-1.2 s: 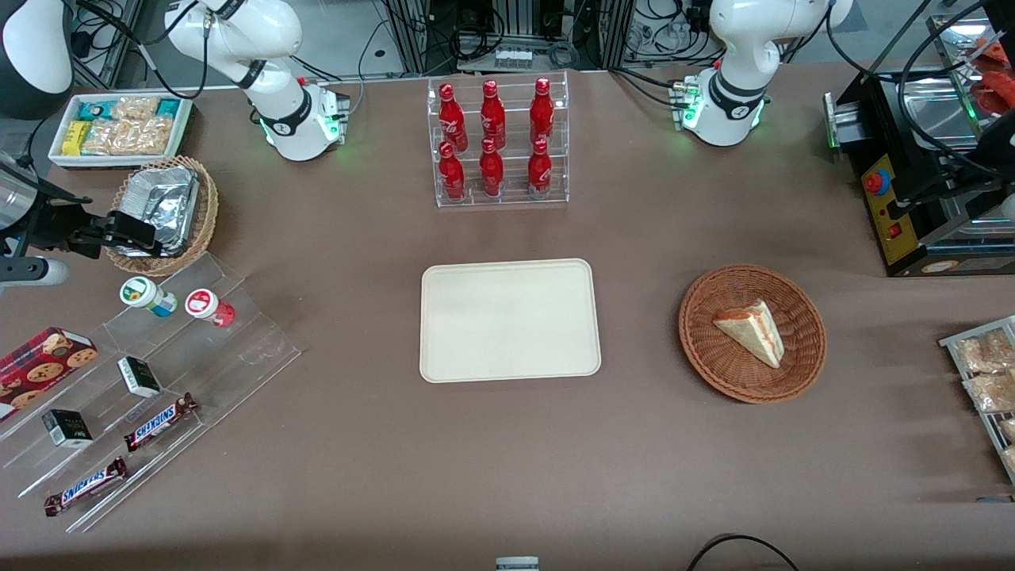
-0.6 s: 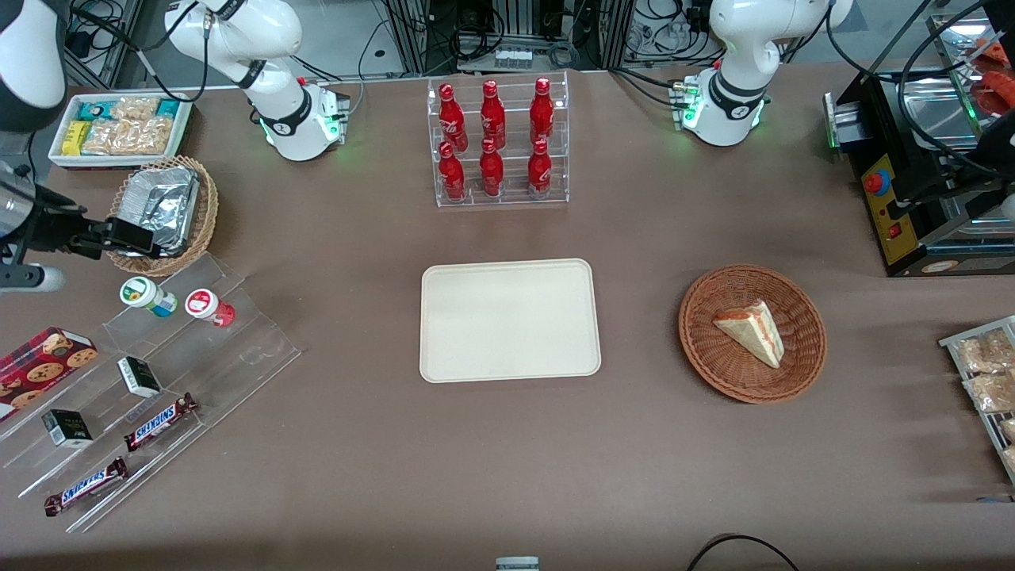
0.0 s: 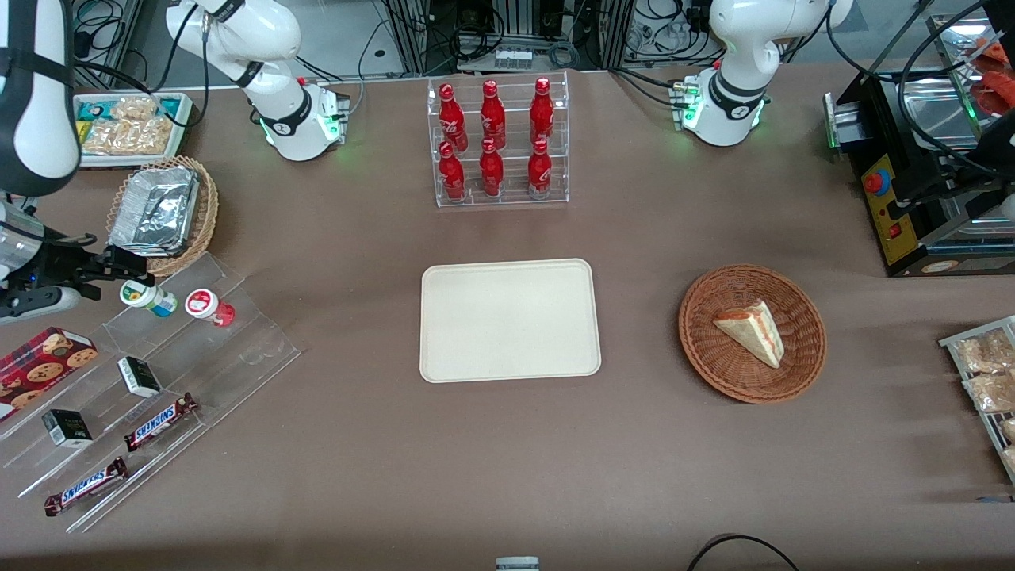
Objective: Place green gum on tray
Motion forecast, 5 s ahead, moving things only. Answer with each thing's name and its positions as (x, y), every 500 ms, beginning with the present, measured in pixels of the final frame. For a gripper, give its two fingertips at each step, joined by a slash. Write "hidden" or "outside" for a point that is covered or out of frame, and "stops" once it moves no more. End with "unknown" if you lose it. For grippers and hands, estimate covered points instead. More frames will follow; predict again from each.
green gum bottle: (147, 297) (147, 297) (147, 297) (147, 297) (145, 298) (131, 290) hidden hidden hidden (465, 285) (489, 281)
gripper: (102, 295)/(151, 283) (109, 297)/(156, 277) (110, 300)/(156, 279) (113, 304)/(158, 285) (127, 304)/(156, 291) (100, 296)/(130, 281) (152, 279)/(185, 264) (273, 264)/(306, 254) (365, 285)/(396, 279) (446, 282)/(476, 276) (471, 282)/(499, 274)

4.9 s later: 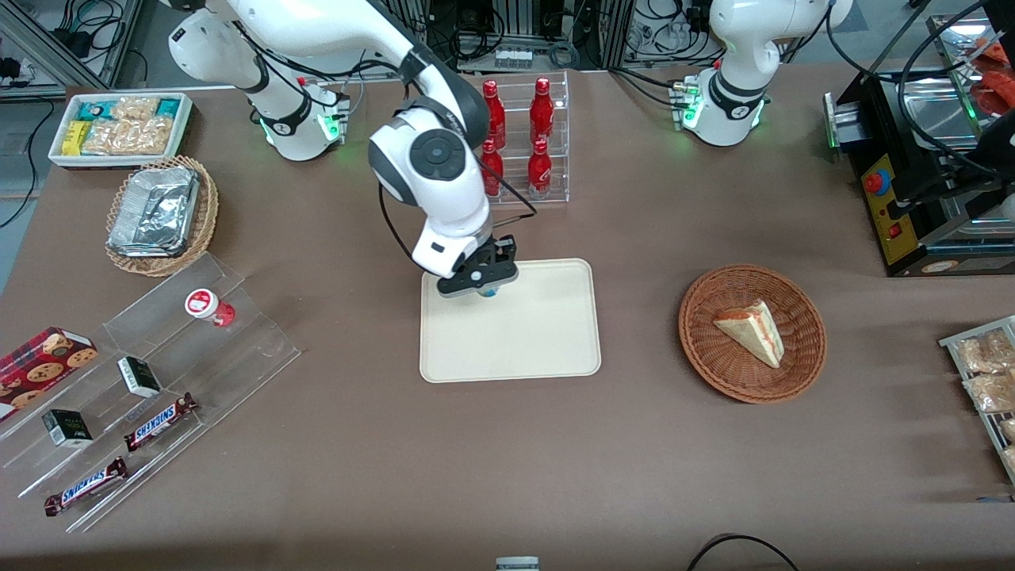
green gum bottle: (487, 282) (497, 286) (501, 298) stops
gripper: (469, 281)/(497, 274) (484, 286)/(510, 278) (486, 302)/(511, 294) (485, 300)/(511, 296) (487, 298)/(512, 295) (477, 306)/(519, 301) (418, 294)/(466, 295) (316, 248)/(369, 253) (196, 233)/(254, 231) (135, 243)/(192, 239) (103, 255)/(160, 254)

